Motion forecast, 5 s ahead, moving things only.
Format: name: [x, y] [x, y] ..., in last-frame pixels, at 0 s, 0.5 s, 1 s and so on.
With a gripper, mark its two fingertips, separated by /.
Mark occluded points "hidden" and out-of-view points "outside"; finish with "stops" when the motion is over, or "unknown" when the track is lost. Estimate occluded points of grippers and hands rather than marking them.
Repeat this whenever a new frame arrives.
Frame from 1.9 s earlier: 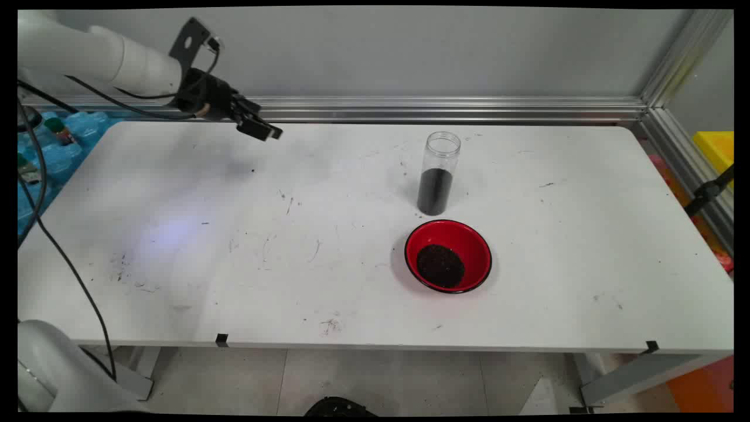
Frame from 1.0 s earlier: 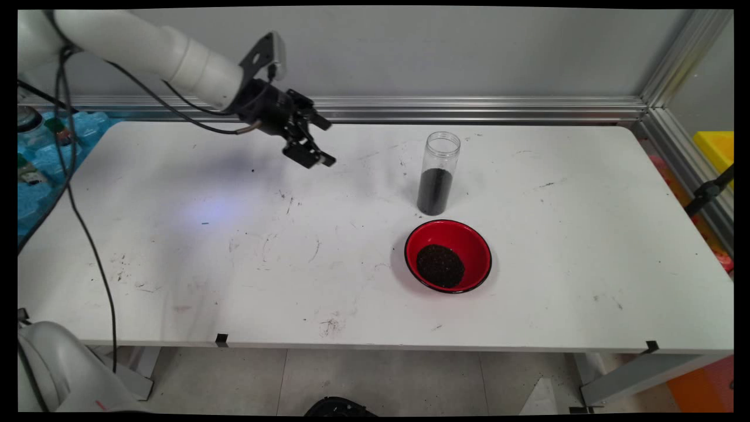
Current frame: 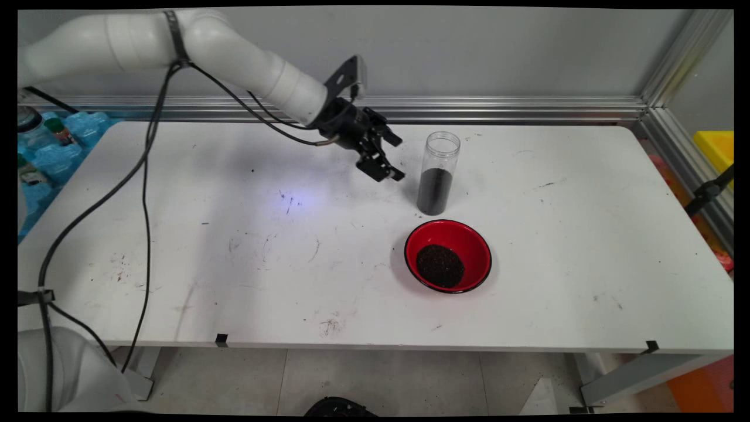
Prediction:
clear jar with dark grains: [437, 175] [437, 175] [437, 175] [438, 173] [439, 170] [442, 169] [447, 168] [451, 170] [450, 183] [453, 187] [461, 185]
black robot gripper: [402, 177]/[400, 142] [420, 188]/[419, 155] [432, 195]/[431, 163] [438, 196]/[436, 166] [441, 192]/[440, 167] [444, 191]/[447, 167] [447, 192]/[454, 166] [450, 194]/[461, 167] [448, 205]/[464, 177] [451, 203]/[472, 178] [458, 192]/[479, 171]

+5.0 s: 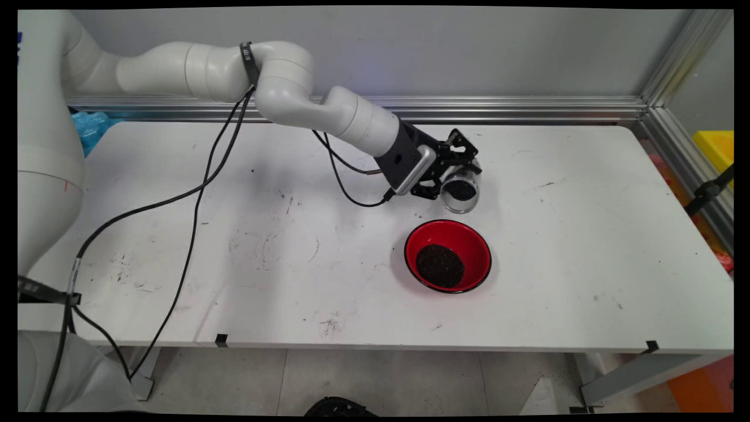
clear jar with dark grains: [461, 185] [464, 183] [464, 180] [465, 175] [467, 172] [469, 173] [471, 176] [474, 179] [477, 180] [480, 181] [483, 181]
black robot gripper: [458, 192]/[479, 171] [467, 180]/[484, 167] [471, 170]/[486, 164] [474, 164]/[486, 161] [477, 161]/[488, 159] [480, 162]/[492, 161] [484, 165]/[496, 165] [487, 169]/[498, 169] [489, 170]/[501, 171] [494, 171]/[504, 172] [498, 171]/[508, 173]

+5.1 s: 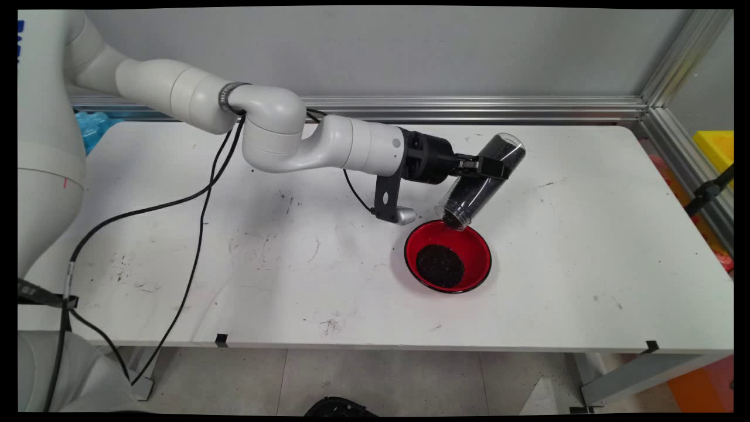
clear jar with dark grains: [484, 181] [486, 182] [489, 182] [496, 184] [504, 177] [512, 169] [507, 166] [500, 164] [489, 166] [479, 167] [469, 156]
black robot gripper: [498, 171]/[509, 173] [501, 172]/[511, 175] [503, 173]/[513, 176] [512, 176]/[522, 178] [521, 167]/[533, 168] [530, 157]/[544, 157] [524, 153]/[539, 152] [514, 152]/[530, 149] [497, 155]/[518, 148] [479, 160]/[505, 147] [467, 166]/[490, 143]

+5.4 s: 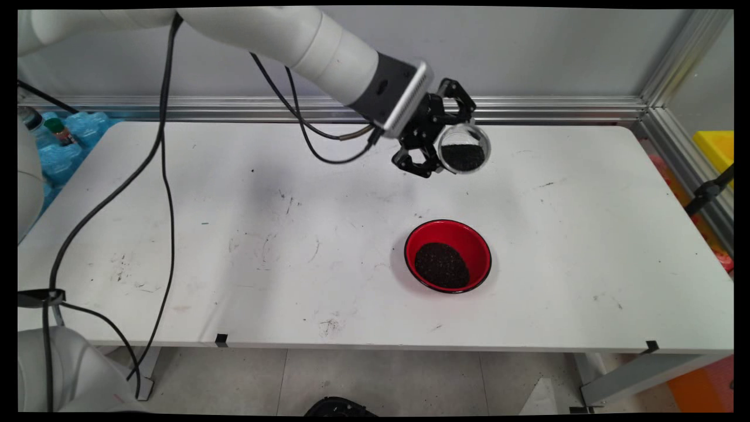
clear jar with dark grains: [462, 148] [455, 132] [446, 121] [448, 115] [448, 112] [445, 114] [437, 119] [423, 127] [412, 135] [405, 141] [408, 149]
black robot gripper: [457, 171]/[478, 140] [450, 162]/[467, 128] [444, 154]/[455, 121] [449, 147]/[452, 117] [450, 143]/[450, 116] [449, 144]/[447, 118] [442, 146]/[439, 123] [426, 154]/[423, 131] [412, 162]/[411, 138] [406, 168]/[404, 144] [411, 175]/[409, 151]

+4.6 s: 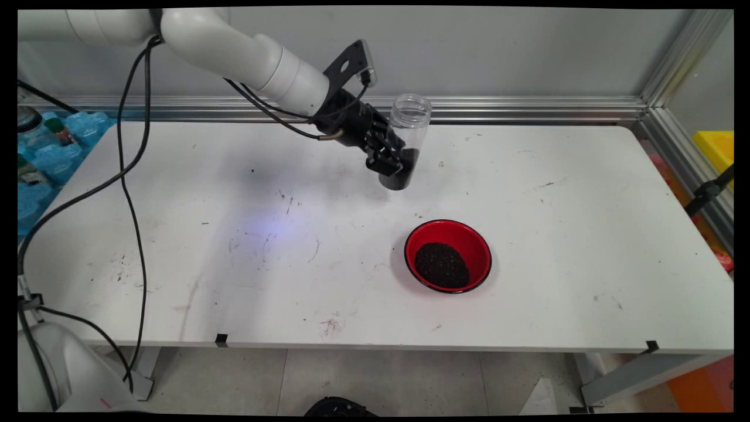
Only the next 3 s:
clear jar with dark grains: [403, 142] [410, 151] [421, 163] [428, 171] [431, 174] stops
black robot gripper: [404, 169]/[403, 145] [413, 177]/[411, 153] [423, 186]/[421, 163] [432, 194]/[428, 172] [436, 198]/[431, 173] [438, 201]/[432, 173] [441, 204]/[434, 173]

